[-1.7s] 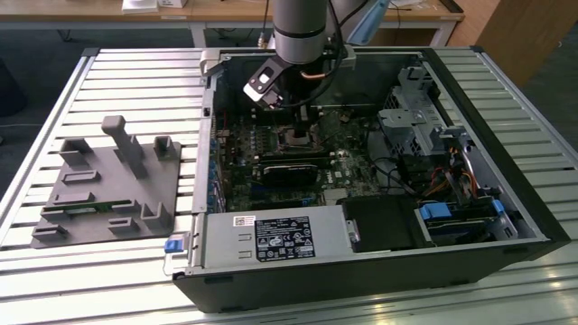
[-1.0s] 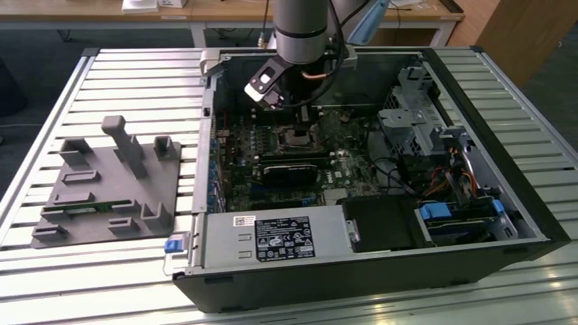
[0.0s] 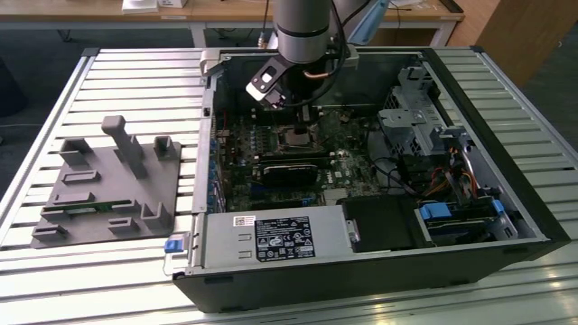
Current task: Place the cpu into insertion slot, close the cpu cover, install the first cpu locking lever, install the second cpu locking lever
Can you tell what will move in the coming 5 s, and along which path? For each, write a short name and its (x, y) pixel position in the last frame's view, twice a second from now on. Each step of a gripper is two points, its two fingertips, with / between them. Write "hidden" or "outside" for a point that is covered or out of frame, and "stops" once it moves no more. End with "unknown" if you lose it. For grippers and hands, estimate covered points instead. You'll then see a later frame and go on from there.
gripper: (300, 137)/(300, 137) (300, 137)/(300, 136) (301, 136)/(301, 136) (301, 135)/(301, 135) (301, 134)/(301, 134) (301, 132)/(301, 132) (301, 130)/(301, 130) stops

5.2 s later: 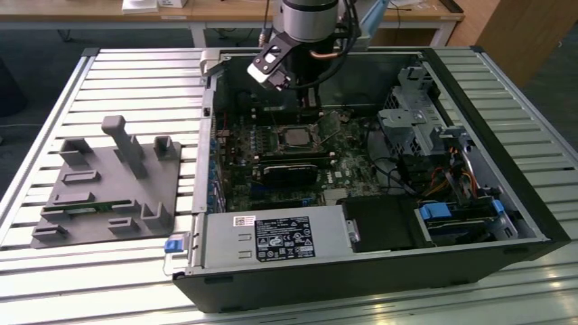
gripper: (306, 127)/(306, 127) (314, 126)/(314, 126) (315, 124)/(315, 124) (324, 123)/(324, 123) (328, 123)/(328, 122) (333, 123)/(333, 122) (335, 123)/(335, 122) (337, 122)/(337, 122) (341, 122)/(341, 121) (343, 121)/(343, 121) (345, 121)/(345, 121)

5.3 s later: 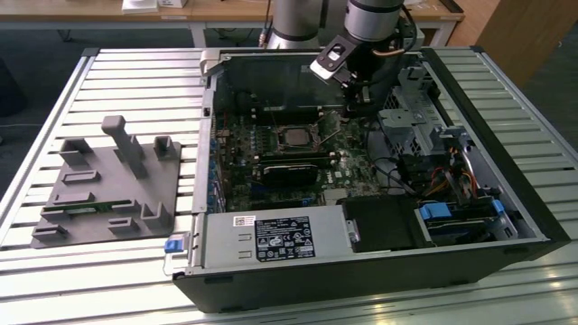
metal cpu locking lever: (328, 138) (328, 138) (328, 138) (326, 137) (324, 134) (321, 132) (318, 132) (315, 132) (312, 132) (309, 132) (307, 133)
gripper: (346, 122)/(346, 121) (346, 123)/(346, 123) (345, 125)/(344, 124) (339, 125)/(339, 125) (334, 125)/(334, 125) (330, 125)/(330, 125) (324, 126)/(324, 126) (319, 126)/(319, 126) (316, 128)/(316, 127) (312, 129)/(312, 129) (305, 131)/(305, 131)

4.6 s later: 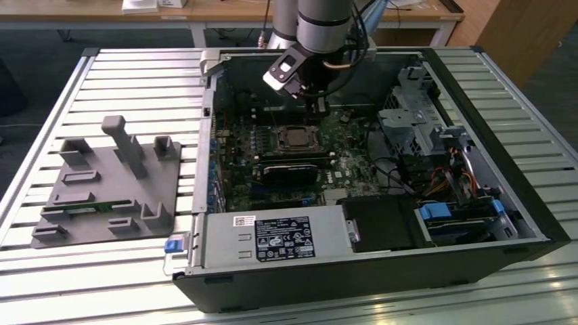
metal cpu locking lever: (309, 132) (307, 133) (304, 135) (302, 137) (301, 139) (299, 142) stops
gripper: (310, 130)/(310, 129) (305, 131)/(305, 131) (302, 135)/(302, 134) (297, 136)/(297, 136) (293, 137)/(293, 137) (291, 138)/(291, 138) stops

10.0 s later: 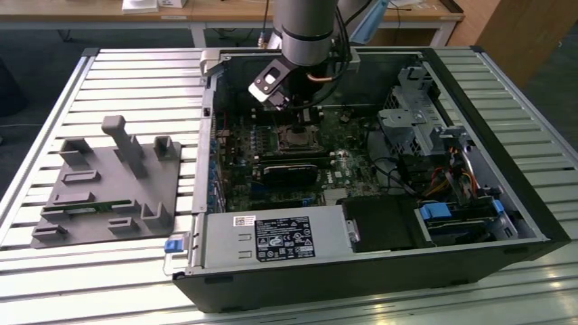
gripper: (298, 136)/(298, 136) (298, 134)/(298, 134) (299, 129)/(299, 129) (299, 124)/(299, 123) (300, 118)/(300, 118) stops

